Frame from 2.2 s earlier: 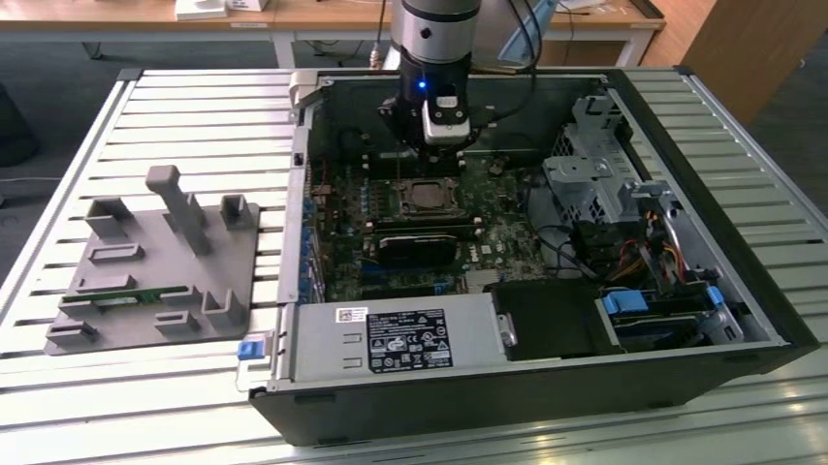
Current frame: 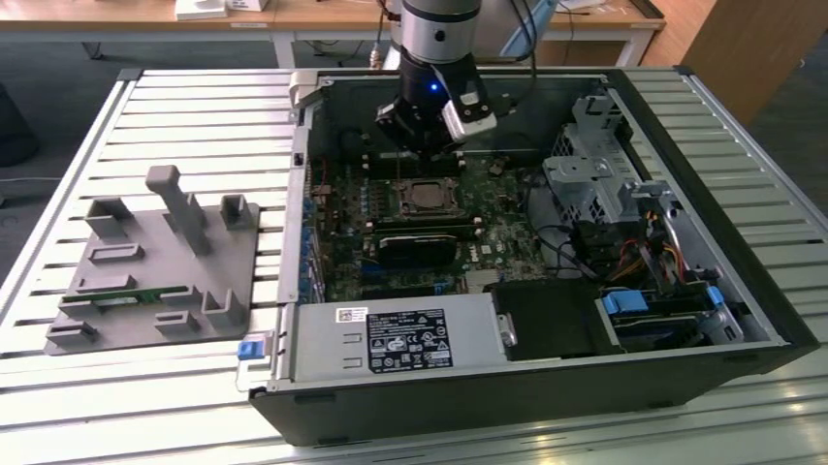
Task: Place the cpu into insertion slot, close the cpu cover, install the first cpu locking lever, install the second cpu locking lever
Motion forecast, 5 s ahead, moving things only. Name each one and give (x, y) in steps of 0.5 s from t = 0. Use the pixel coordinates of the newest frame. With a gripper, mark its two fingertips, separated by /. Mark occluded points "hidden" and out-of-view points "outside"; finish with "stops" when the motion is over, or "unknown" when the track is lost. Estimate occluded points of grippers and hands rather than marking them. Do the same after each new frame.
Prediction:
gripper: (423, 179)/(422, 179) (422, 179)/(422, 179) (416, 180)/(416, 180) (409, 180)/(409, 180) (401, 181)/(401, 181) (396, 180)/(396, 180) (394, 179)/(393, 179) (391, 179)/(390, 179) (389, 178)/(389, 178) stops

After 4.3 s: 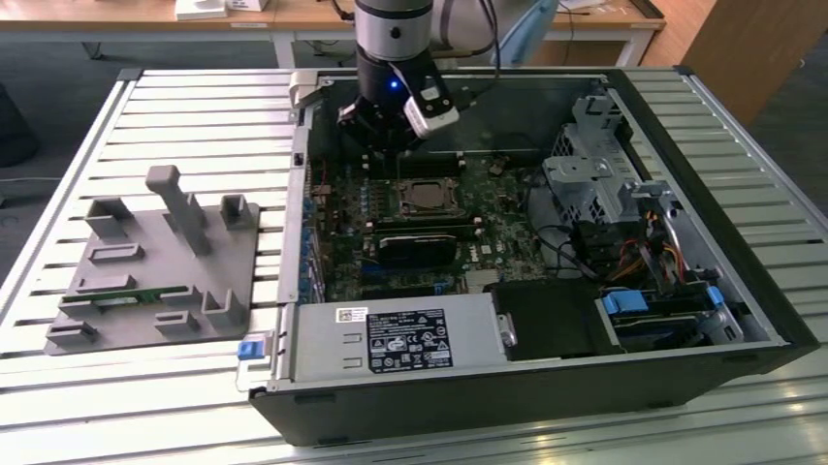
gripper: (389, 177)/(389, 177) (389, 173)/(389, 173) (389, 171)/(388, 171) (389, 170)/(388, 170) (391, 169)/(390, 169) (395, 168)/(395, 168) (401, 168)/(400, 168) (405, 168)/(404, 168) stops

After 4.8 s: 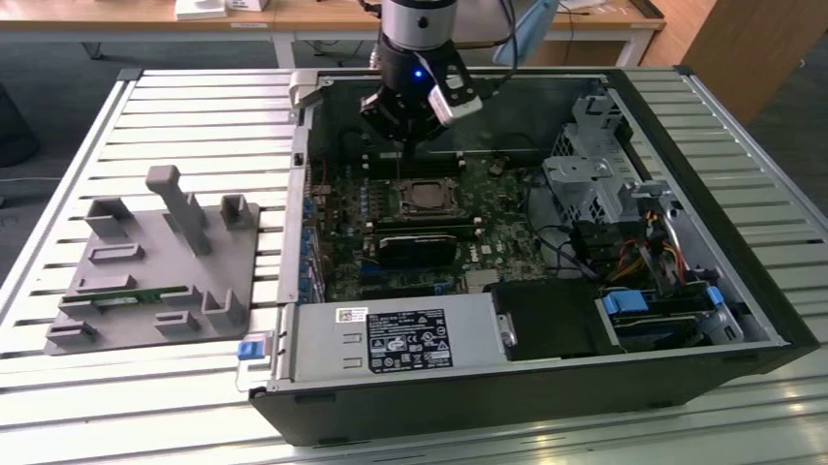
metal cpu locking lever: (397, 165) (397, 165) (397, 165) (397, 165) (397, 165) (397, 165) (397, 165) (399, 166) (404, 166) (408, 166) (422, 171)
gripper: (408, 168)/(407, 168) (408, 168)/(407, 168) (404, 171)/(404, 171) (400, 173)/(399, 173) (390, 173)/(390, 173) (388, 171)/(388, 171) (388, 168)/(387, 168) (388, 167)/(388, 167) (391, 165)/(391, 165) (398, 164)/(397, 164) (407, 164)/(407, 164)

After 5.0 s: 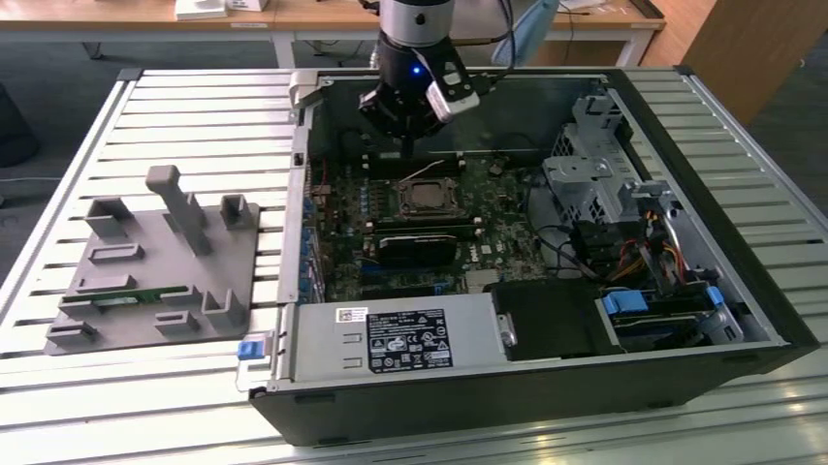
gripper: (407, 164)/(407, 164) (408, 160)/(407, 160) (408, 160)/(408, 160) (409, 163)/(409, 163) (410, 166)/(410, 166) (414, 168)/(413, 168) (417, 170)/(417, 170) (418, 172)/(418, 172) (420, 174)/(419, 174) stops

